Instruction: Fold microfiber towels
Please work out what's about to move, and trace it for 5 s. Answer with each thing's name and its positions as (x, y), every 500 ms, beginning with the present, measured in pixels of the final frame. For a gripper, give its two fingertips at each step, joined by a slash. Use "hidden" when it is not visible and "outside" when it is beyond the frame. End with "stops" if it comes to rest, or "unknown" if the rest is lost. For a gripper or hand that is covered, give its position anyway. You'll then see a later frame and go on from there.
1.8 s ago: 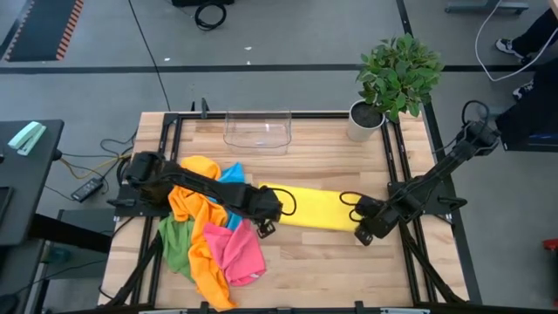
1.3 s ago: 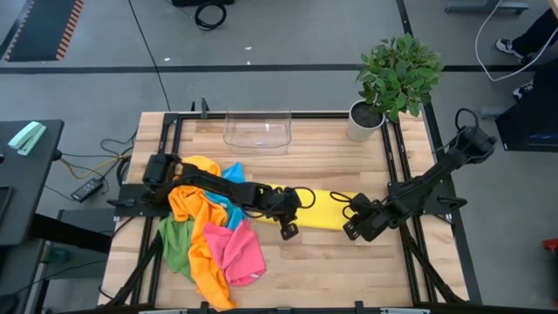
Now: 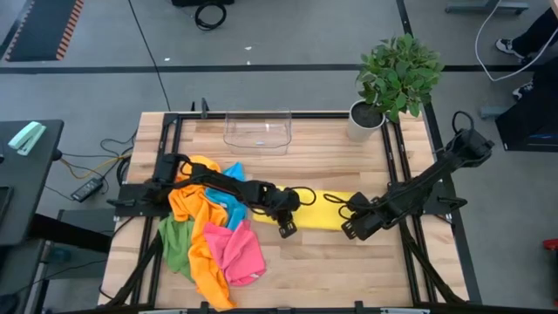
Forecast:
yellow microfiber towel: (308, 208) (309, 203) (310, 203) (310, 203) (310, 206) (310, 206) (312, 208) (309, 219) (309, 221) stops
robot's left gripper: (292, 220)/(292, 221) (300, 209)/(300, 209) (270, 198)/(270, 199) (264, 205)/(264, 205) (275, 235)/(276, 235) (274, 221)/(274, 221) (268, 234)/(268, 235) (279, 260)/(279, 260) (290, 267)/(290, 267) (283, 250)/(283, 250) (281, 252)/(281, 252)
robot's right gripper: (352, 220)/(352, 220) (355, 199)/(355, 199) (348, 202)/(348, 202) (356, 208)/(356, 208) (349, 185)/(349, 185) (321, 210)/(321, 210) (297, 237)/(297, 237) (312, 252)/(312, 252) (316, 266)/(316, 266) (305, 262)/(305, 262) (313, 274)/(313, 274)

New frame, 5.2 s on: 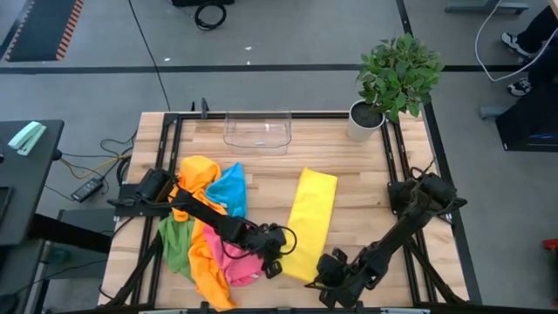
robot's left gripper: (281, 259)/(281, 259) (273, 280)/(272, 282) (283, 262)/(276, 271) (279, 263)/(270, 272) (280, 266)/(271, 275) (279, 266)/(275, 270) (277, 266)/(277, 266) (275, 259)/(275, 259) (292, 217)/(292, 217) (301, 202)/(301, 202) (310, 200)/(310, 200)
robot's right gripper: (316, 281)/(316, 281) (317, 286)/(317, 282) (314, 292)/(312, 279) (311, 285)/(308, 272) (314, 289)/(312, 276) (312, 285)/(311, 277) (312, 280)/(312, 278) (316, 284)/(316, 282) (337, 230)/(338, 228) (341, 217)/(342, 216) (339, 217)/(341, 216)

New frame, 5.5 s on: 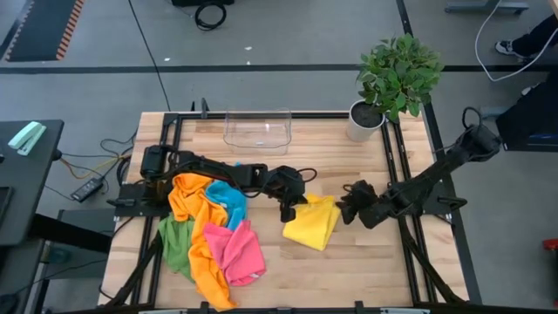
yellow microfiber towel: (312, 222) (311, 222) (311, 222) (310, 223) (312, 226) (311, 230) (310, 234) (311, 230) (311, 224) stops
robot's left gripper: (307, 202)/(307, 202) (307, 202)/(307, 202) (306, 202)/(306, 202) (304, 205)/(304, 205) (298, 235)/(297, 235) (280, 253)/(280, 253) (287, 242)/(287, 242) (298, 206)/(298, 206) (303, 191)/(303, 191) (301, 191)/(302, 194) (302, 197)/(303, 202)
robot's right gripper: (335, 203)/(341, 198) (329, 205)/(335, 194) (330, 201)/(331, 198) (328, 212)/(329, 212) (327, 254)/(327, 254) (311, 291)/(312, 291) (330, 271)/(330, 271) (338, 229)/(339, 229) (339, 217)/(339, 216) (336, 211)/(336, 211) (336, 211)/(336, 210)

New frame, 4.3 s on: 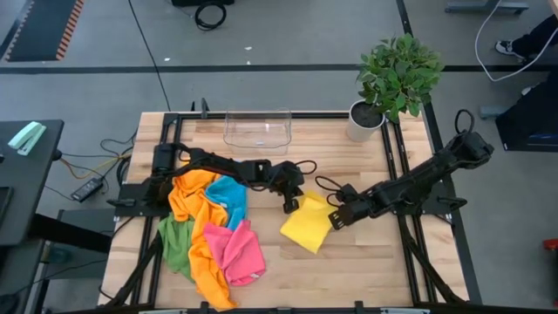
yellow microfiber towel: (310, 222) (310, 221) (310, 221) (310, 221) (309, 222) (308, 222) (308, 224) (307, 233) (307, 242) stops
robot's left gripper: (302, 193)/(302, 193) (301, 179)/(302, 184) (306, 233)/(306, 233) (312, 239)/(312, 239) (305, 251)/(305, 252) (314, 238)/(314, 238) (310, 215)/(310, 216) (299, 214)/(299, 214) (299, 231)/(299, 231) (300, 225)/(300, 225) (290, 229)/(290, 229)
robot's right gripper: (338, 213)/(338, 213) (336, 211)/(336, 211) (336, 212)/(336, 212) (335, 213)/(336, 213) (336, 213)/(336, 213) (331, 207)/(336, 205) (321, 227)/(321, 227) (314, 253)/(314, 253) (338, 250)/(338, 250) (325, 256)/(325, 256) (327, 256)/(327, 256)

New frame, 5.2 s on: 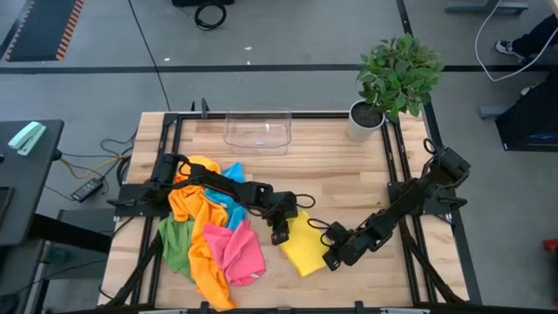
robot's left gripper: (288, 233)/(289, 234) (297, 219)/(298, 219) (280, 227)/(282, 233) (279, 237)/(279, 244) (283, 241)/(280, 246) (285, 231)/(283, 236) (284, 235)/(282, 240) (283, 236)/(280, 240) (283, 234)/(281, 238) (285, 238)/(284, 238) (281, 230)/(280, 231)

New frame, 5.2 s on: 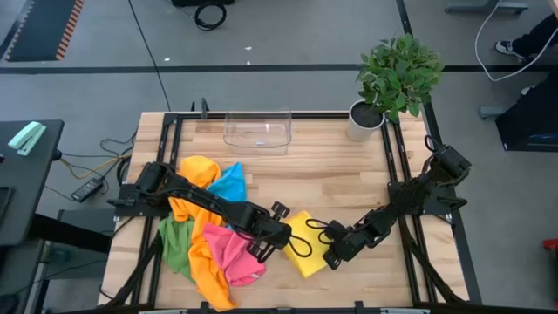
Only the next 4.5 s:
yellow microfiber towel: (305, 244) (305, 244) (305, 245) (305, 240) (305, 232) (305, 226) stops
robot's left gripper: (278, 231)/(278, 232) (277, 225)/(275, 231) (300, 228)/(300, 229) (297, 220)/(297, 220) (278, 194)/(278, 195) (269, 179)/(269, 179) (271, 207)/(276, 209) (272, 215)/(281, 217) (280, 214)/(288, 216) (281, 216)/(282, 216)
robot's right gripper: (327, 254)/(327, 254) (327, 255)/(327, 255) (323, 246)/(323, 246) (328, 253)/(328, 253) (323, 219)/(323, 219) (321, 184)/(321, 184) (337, 209)/(340, 206) (333, 214)/(341, 210) (325, 214)/(332, 210) (328, 209)/(328, 209)

